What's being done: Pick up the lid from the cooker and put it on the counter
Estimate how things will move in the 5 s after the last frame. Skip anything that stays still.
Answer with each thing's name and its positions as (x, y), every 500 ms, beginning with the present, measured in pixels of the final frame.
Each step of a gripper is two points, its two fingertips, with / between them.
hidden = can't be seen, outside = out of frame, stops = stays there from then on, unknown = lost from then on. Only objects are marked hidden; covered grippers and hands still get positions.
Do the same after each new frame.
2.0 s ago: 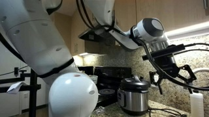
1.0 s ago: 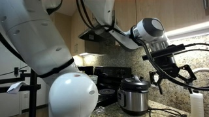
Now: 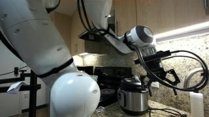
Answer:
gripper: (176, 95)/(154, 96) (151, 89)/(134, 93) (137, 73)/(125, 78) (132, 75)/(122, 80) (134, 74)/(127, 80) (136, 72)/(130, 78) (135, 71)/(130, 78) (135, 69)/(132, 77) (138, 68)/(135, 76) (141, 68)/(138, 76) (140, 71)/(138, 76)

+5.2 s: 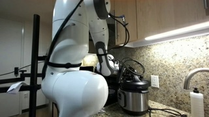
black cooker lid: (135, 83) (135, 83) (135, 83) (135, 84) (135, 84) (135, 84) (136, 83) (135, 83) (135, 81) (134, 81) (133, 77)
gripper: (139, 72)/(138, 76) (138, 74)/(138, 76) (138, 74)/(138, 76) (138, 74)/(138, 76) (139, 74)/(138, 76) (139, 74)/(139, 75) (139, 74)/(139, 75) (139, 74)/(138, 76) (138, 71)/(138, 73) (138, 72)/(137, 73) (134, 69)/(134, 70)

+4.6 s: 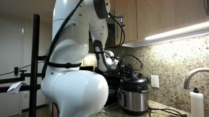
black cooker lid: (134, 81) (133, 77) (136, 78) (136, 79) (136, 84) (138, 81) (141, 78) (143, 79) (148, 80) (161, 78) (178, 73)
gripper: (137, 72)/(137, 74) (134, 68)/(134, 70) (138, 69)/(137, 70) (138, 69)/(138, 71) (139, 76)/(139, 76) (142, 74)/(142, 74) (146, 71)/(145, 71) (147, 74)/(147, 74) (152, 71)/(152, 72) (166, 68)/(165, 69) (186, 61)/(185, 62)

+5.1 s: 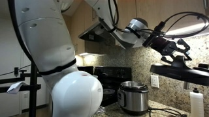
black cooker lid: (183, 71) (199, 68) (208, 62) (205, 66) (205, 68) (206, 72) hidden hidden hidden hidden hidden
gripper: (193, 60)/(192, 61) outside outside outside outside outside outside outside stops

